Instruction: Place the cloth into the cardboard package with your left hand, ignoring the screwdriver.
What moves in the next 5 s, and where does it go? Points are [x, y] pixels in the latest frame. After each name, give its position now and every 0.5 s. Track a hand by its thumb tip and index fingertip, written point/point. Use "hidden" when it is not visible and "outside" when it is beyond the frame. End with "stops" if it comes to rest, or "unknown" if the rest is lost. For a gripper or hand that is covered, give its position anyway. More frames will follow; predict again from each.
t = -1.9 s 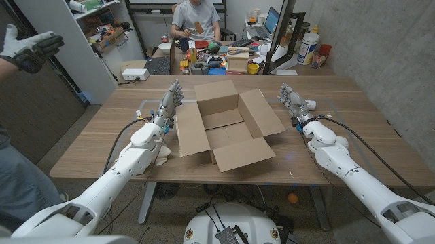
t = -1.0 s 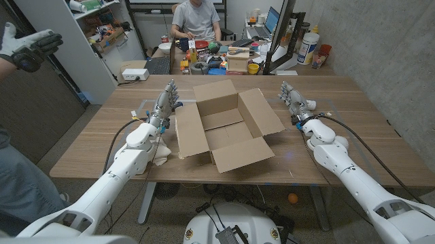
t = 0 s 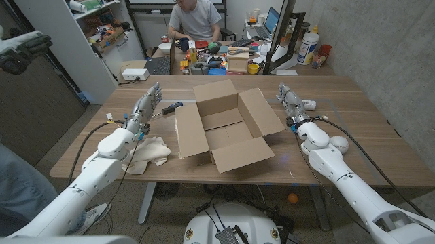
left robot hand: [154, 90]/[158, 83] [152, 91]/[155, 84] [152, 96]/[151, 87] [149, 103]/[145, 91] [148, 110]/[145, 96] [152, 117]/[148, 99] [155, 127]/[156, 107] [158, 138]/[160, 115] [150, 144]/[151, 121] [145, 150]/[147, 127] [150, 157]/[152, 132]
right robot hand: [283, 91]/[281, 83] [284, 92]/[281, 84] [284, 93]/[282, 85] [284, 91]/[281, 83] [293, 85]/[291, 77] [301, 83]/[300, 74] [305, 81]/[303, 73] [307, 79]/[305, 69] [304, 77]/[302, 67] stops
gloved human hand: [0, 26]/[41, 32] [3, 31]/[38, 33] [14, 31]/[36, 30] [18, 24]/[34, 20] [16, 24]/[33, 20] [12, 22]/[30, 17] [12, 19]/[30, 13] [12, 16]/[30, 9] [12, 16]/[30, 9] [14, 18]/[32, 12] [14, 20]/[35, 15]

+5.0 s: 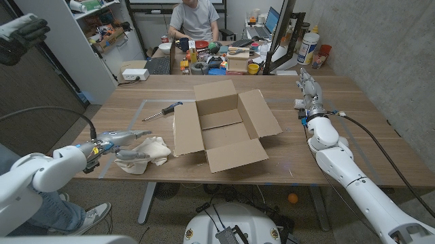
cream cloth: [145, 155] [145, 155] [143, 157] [141, 160] [139, 163] [140, 160] [140, 154] [136, 144] [135, 126] [145, 113] [161, 106]
left robot hand: [150, 157]/[152, 132] [150, 160]/[151, 137] [148, 162]/[150, 142] [143, 161]/[148, 146] [139, 161]/[145, 150] [140, 156]/[147, 146] [139, 149]/[146, 139] [134, 139]/[141, 129] [133, 123]/[139, 113] [141, 111]/[148, 101] [155, 105]/[164, 96]
right robot hand: [304, 77]/[302, 68] [303, 79]/[301, 70] [303, 80]/[301, 71] [304, 82]/[302, 73] [304, 83]/[302, 75] [305, 81]/[303, 72] [307, 78]/[305, 69] [309, 75]/[307, 65] [310, 73]/[309, 64] [315, 74]/[313, 65] [319, 77]/[317, 67]
gloved human hand: [14, 20]/[35, 15] [4, 19]/[39, 17] [0, 18]/[41, 19] [1, 16]/[43, 20] [1, 15]/[45, 20] [9, 18]/[41, 16] [14, 17]/[38, 11] [15, 14]/[37, 7] [15, 15]/[37, 9] [15, 17]/[35, 12] [14, 19]/[33, 13]
seated person's right hand (as seen in image): [211, 41]/[211, 43] [211, 41]/[211, 43] outside outside outside outside outside [211, 26]/[213, 26] [215, 41]/[216, 43] stops

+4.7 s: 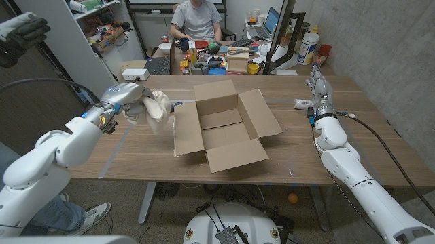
cream cloth: [151, 109] [167, 104] [183, 99] [200, 97] [220, 105] [227, 116] [226, 125] [226, 129] stops
left robot hand: [145, 108]/[154, 98] [162, 103]/[171, 94] [178, 98]/[188, 89] [195, 96]/[206, 87] [213, 102]/[225, 96] [221, 111]/[233, 105] [223, 119]/[235, 113] [227, 127]/[238, 116] [225, 135]/[242, 119] [220, 127]/[236, 109] [214, 115]/[226, 97]
right robot hand: [317, 75]/[315, 66] [320, 77]/[318, 68] [323, 80]/[321, 70] [326, 82]/[324, 72] [330, 83]/[328, 74] [329, 83]/[327, 73] [328, 83]/[326, 73] [328, 83]/[326, 73] stops
seated person's left hand (as seen in image): [188, 37]/[191, 39] [188, 37]/[191, 39] [188, 37]/[191, 39] [188, 37]/[191, 39] [188, 37]/[191, 39] [189, 37]/[192, 39] [196, 34]/[198, 36] [191, 18]/[193, 16] [184, 12]/[185, 9] [182, 7]/[183, 5] [182, 3]/[183, 1]

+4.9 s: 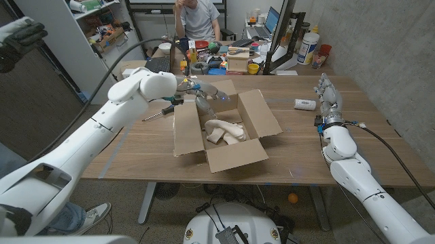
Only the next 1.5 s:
left robot hand: [216, 118]/[229, 99] [207, 106]/[214, 88] [198, 93]/[199, 78] [188, 81]/[184, 67]
right robot hand: [326, 83]/[324, 73] [321, 82]/[318, 72] [316, 80]/[313, 71] [311, 79]/[307, 70]
gloved human hand: [13, 23]/[32, 18] [10, 22]/[26, 17] [7, 20]/[20, 16] [3, 19]/[14, 15]

